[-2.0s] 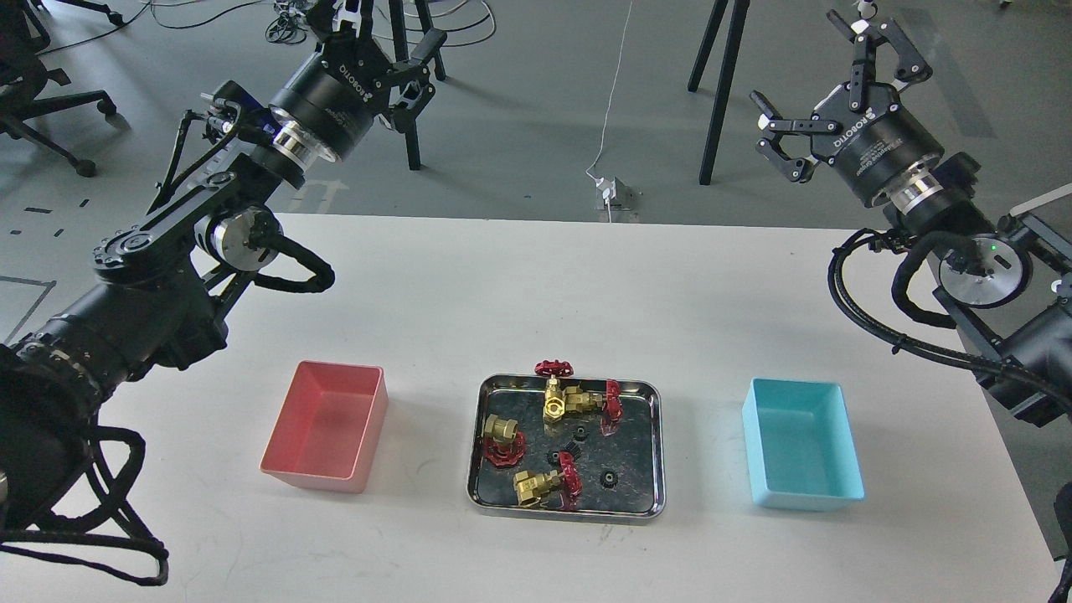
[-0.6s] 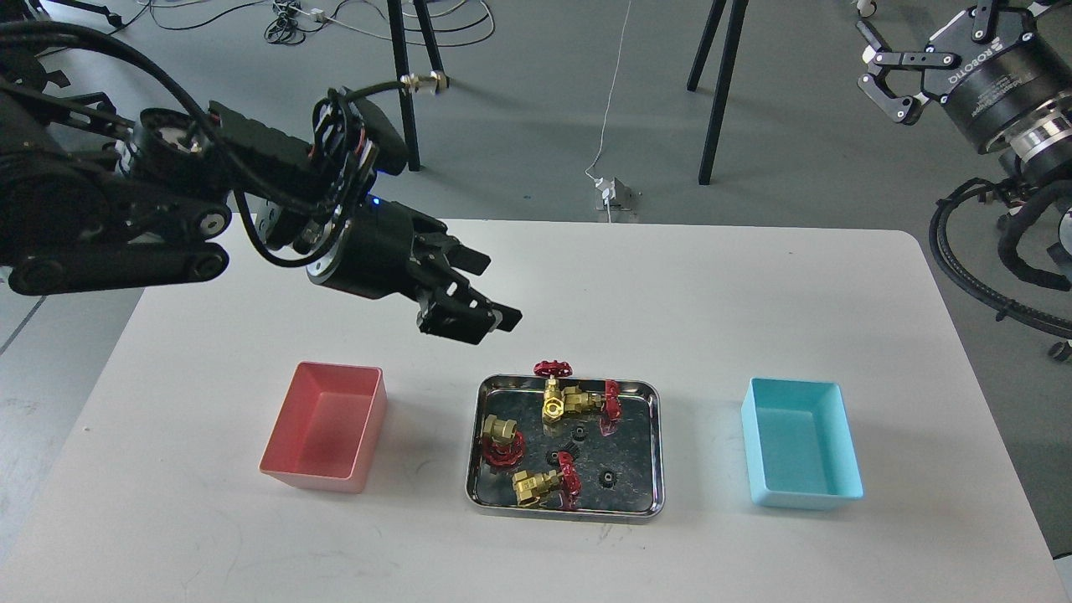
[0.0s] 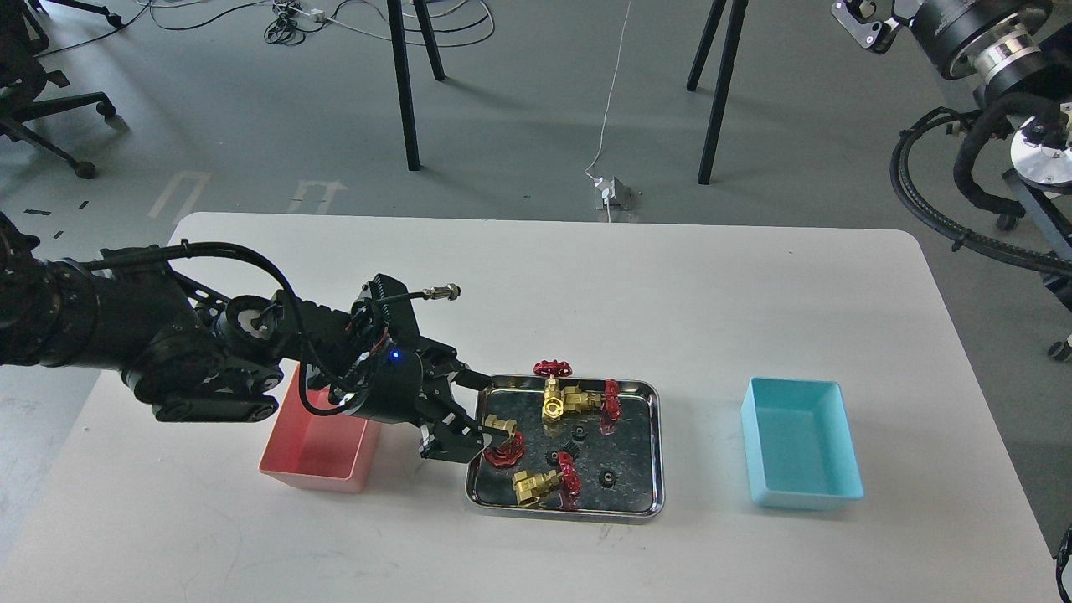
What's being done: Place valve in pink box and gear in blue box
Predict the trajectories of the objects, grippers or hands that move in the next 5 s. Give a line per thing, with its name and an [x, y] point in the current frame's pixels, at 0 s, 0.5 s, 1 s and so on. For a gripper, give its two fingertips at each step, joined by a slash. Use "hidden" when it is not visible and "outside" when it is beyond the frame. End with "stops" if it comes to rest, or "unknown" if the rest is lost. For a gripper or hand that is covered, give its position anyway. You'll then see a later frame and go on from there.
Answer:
brass valve with red handwheel: [501, 441] [501, 441] [501, 441] [501, 441] [508, 435] [495, 393] [378, 389] [318, 392] [331, 402] [345, 411] [346, 422]
robot's left gripper: [495, 433]/[477, 386] [517, 448]/[501, 406] [517, 450]/[504, 412] [513, 444]/[506, 422] [516, 428]/[513, 417] [511, 372]/[507, 362] [376, 333]/[370, 324] [305, 385]/[298, 377] [316, 396]/[309, 387] [335, 418]/[312, 390] [371, 310]/[338, 285]
robot's right gripper: outside outside outside outside outside/[817, 3] outside outside outside outside outside outside

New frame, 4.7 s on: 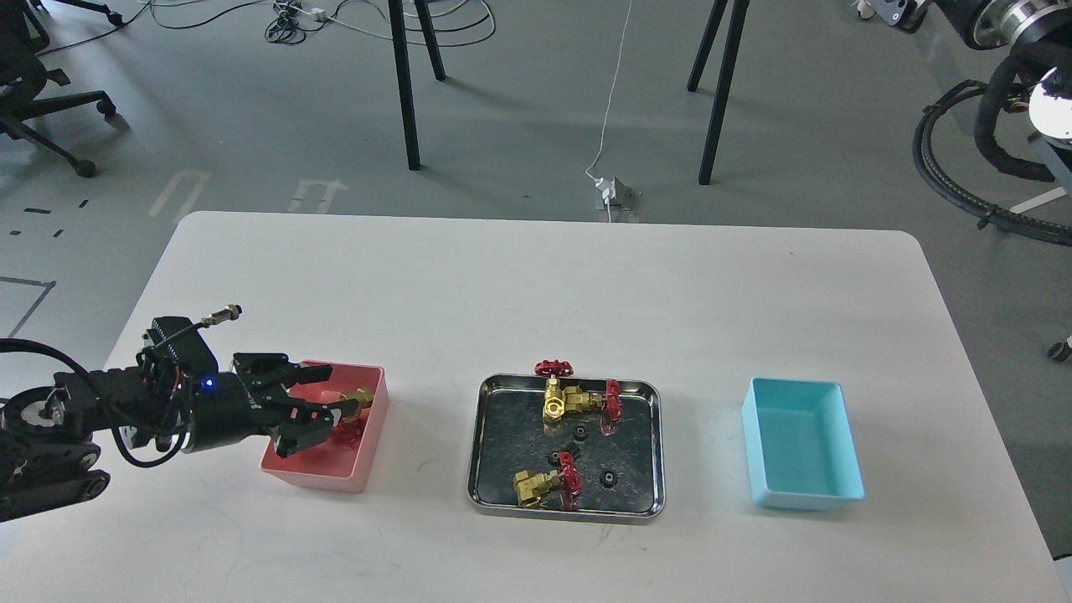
brass valve with red handwheel: [350, 410] [342, 433] [338, 442] stops
robot's left gripper: [345, 407]/[317, 374] [383, 173]/[352, 176] outside/[381, 22] outside/[399, 1] outside/[436, 24] outside/[449, 37] outside/[450, 47] outside/[461, 57] outside/[465, 60] outside/[465, 61] outside/[465, 67]
robot's right gripper: outside outside [650, 312]/[704, 283] [647, 468]/[665, 423] [633, 482]/[651, 439] [606, 494]/[622, 457] [607, 493]/[621, 461] [591, 492]/[605, 461] [592, 493]/[602, 470] [595, 489]/[601, 475] [601, 451]/[608, 439]

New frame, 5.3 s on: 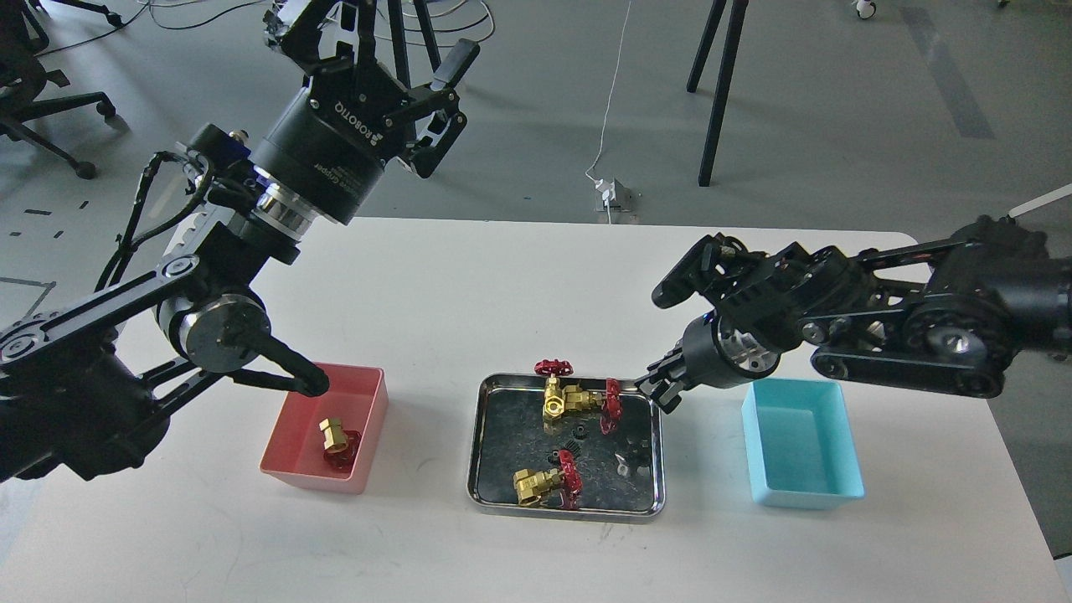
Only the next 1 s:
small black gear: [648, 390] [807, 407] [772, 487]
robot's left gripper: outside/[474, 67] outside/[512, 74] [442, 2]/[491, 78]
robot's right gripper: [660, 381]/[669, 371] [791, 412]/[820, 398] [739, 303]/[796, 296]

